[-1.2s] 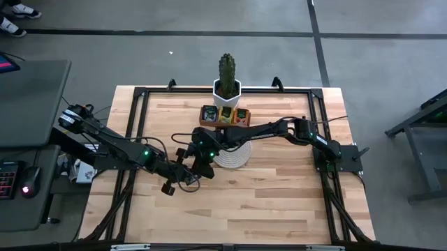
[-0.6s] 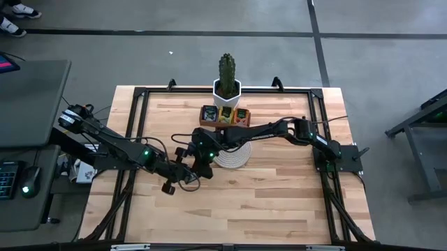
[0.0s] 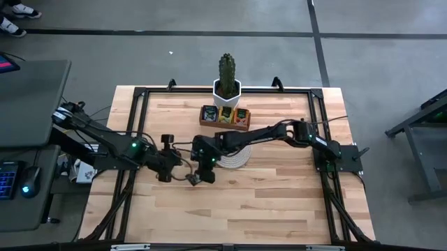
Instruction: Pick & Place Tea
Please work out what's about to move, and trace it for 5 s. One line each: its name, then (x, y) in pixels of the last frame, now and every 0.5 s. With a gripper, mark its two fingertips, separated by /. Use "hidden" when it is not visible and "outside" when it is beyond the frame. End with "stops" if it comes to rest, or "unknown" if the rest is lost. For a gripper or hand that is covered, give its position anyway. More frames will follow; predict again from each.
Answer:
dark tea bag packet: (193, 179) (188, 159) (194, 134) (212, 110) (209, 112) (206, 113) (205, 114) (206, 114) (207, 116) (210, 116) (211, 112)
robot's left gripper: (182, 157)/(182, 157) (170, 140)/(170, 140) (168, 131)/(168, 131) (179, 119)/(179, 119) (185, 112)/(184, 119) (195, 108)/(193, 118) (197, 106)/(195, 117) (197, 106)/(197, 107) (200, 110)/(200, 110) (209, 114)/(209, 114) (215, 109)/(215, 109)
robot's right gripper: (196, 171)/(196, 171) (192, 162)/(192, 162) (201, 132)/(201, 132) (223, 110)/(223, 109) (213, 108)/(213, 108) (211, 113)/(211, 113) (210, 115)/(210, 115) (210, 114)/(210, 114) (220, 109)/(223, 102) (246, 121)/(250, 111) (248, 124)/(252, 114)

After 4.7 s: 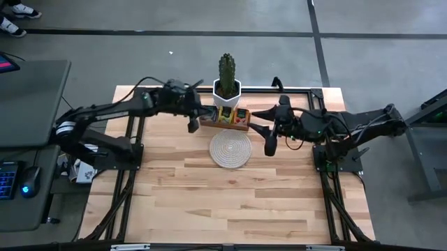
robot's left gripper: (211, 111)/(211, 111) (215, 112)/(215, 112) (214, 107)/(214, 107) (214, 109)/(214, 109) (213, 111)/(213, 111) (212, 107)/(213, 111) (209, 99)/(211, 103) (192, 115)/(192, 117) (175, 124)/(175, 124) (177, 128)/(177, 128) (180, 136)/(180, 136)
robot's right gripper: (248, 123)/(251, 114) (248, 124)/(252, 115) (248, 125)/(252, 116) (248, 124)/(252, 115) (248, 125)/(251, 116) (248, 125)/(251, 116) (256, 123)/(260, 114) (283, 124)/(286, 119) (285, 123)/(287, 121) (278, 125)/(279, 122) (275, 136)/(276, 132)

